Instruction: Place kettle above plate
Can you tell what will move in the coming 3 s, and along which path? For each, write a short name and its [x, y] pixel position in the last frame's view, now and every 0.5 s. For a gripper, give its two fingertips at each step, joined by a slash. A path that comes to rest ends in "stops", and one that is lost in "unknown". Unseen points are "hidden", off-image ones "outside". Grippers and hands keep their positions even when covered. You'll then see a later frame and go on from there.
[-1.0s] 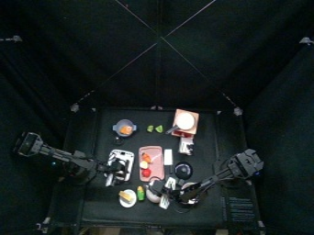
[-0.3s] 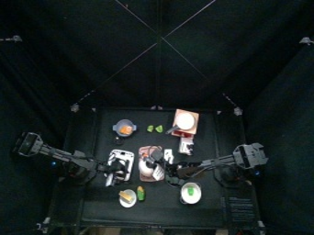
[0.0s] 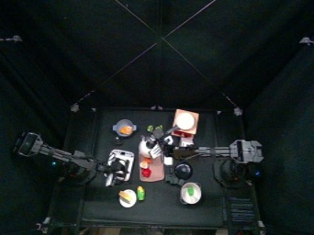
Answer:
pale pink toy kettle: [148, 148] [147, 138] [147, 132] [148, 131] [147, 133] [147, 135] [147, 136]
green pepper half: [150, 129] hidden hidden hidden hidden hidden [151, 121]
right gripper: [147, 144]/[149, 142] [146, 136]/[147, 133] [146, 131]/[147, 128] [146, 130]/[147, 127] [146, 132]/[147, 130] [145, 135]/[147, 132] [145, 136]/[147, 133]

